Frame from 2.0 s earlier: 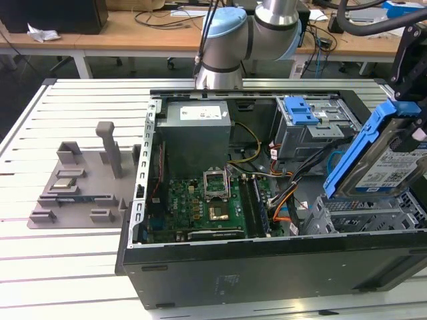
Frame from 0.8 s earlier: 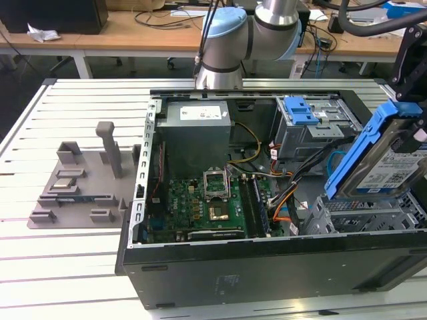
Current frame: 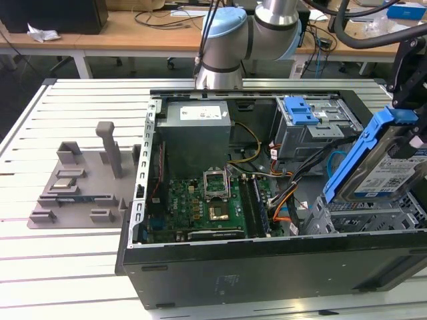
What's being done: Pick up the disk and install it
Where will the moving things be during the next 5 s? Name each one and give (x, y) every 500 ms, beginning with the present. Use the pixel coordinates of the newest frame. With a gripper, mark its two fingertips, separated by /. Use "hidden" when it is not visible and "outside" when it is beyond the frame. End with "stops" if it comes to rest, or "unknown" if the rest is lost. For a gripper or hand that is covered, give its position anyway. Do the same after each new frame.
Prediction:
hard drive in blue caddy: (394, 159) (395, 163) (395, 163) (391, 168) (386, 175) (383, 178) (380, 181) (372, 190) (362, 200) (353, 210) (344, 221)
gripper: (385, 135)/(396, 153) (386, 139)/(397, 157) (385, 139)/(397, 156) (379, 147)/(390, 164) (375, 153)/(385, 170) (371, 159)/(380, 176) (368, 162)/(378, 179) (372, 169)/(374, 173) (372, 171)/(373, 171) (372, 171)/(373, 171) (378, 166)/(379, 167)

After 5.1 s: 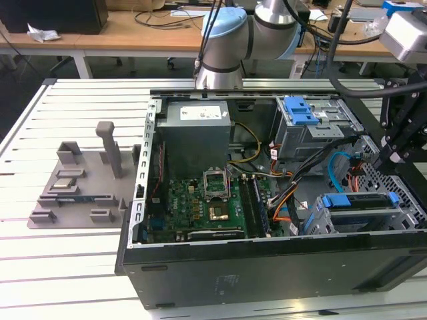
gripper: (380, 165)/(380, 166) (388, 157)/(388, 157) (389, 153)/(389, 153) (378, 152)/(378, 152) (373, 151)/(373, 151) (371, 149)/(375, 155) (368, 145)/(374, 155) (365, 145)/(371, 154) (365, 150)/(371, 159) (364, 152)/(371, 161) (366, 154)/(370, 159)

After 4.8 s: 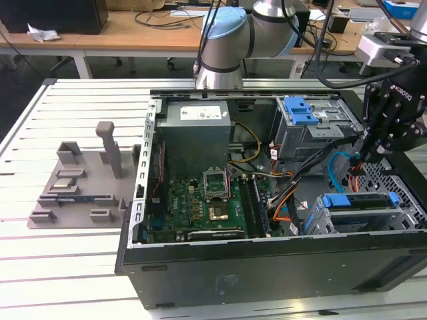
black SATA power connector: (366, 159) (365, 160) (365, 163) (368, 172) (372, 185) (373, 190) (374, 193) stops
gripper: (365, 152)/(371, 161) (367, 155)/(369, 158) (367, 158)/(369, 161) (370, 169)/(373, 172) (376, 179)/(378, 182) (377, 185)/(380, 188) stops

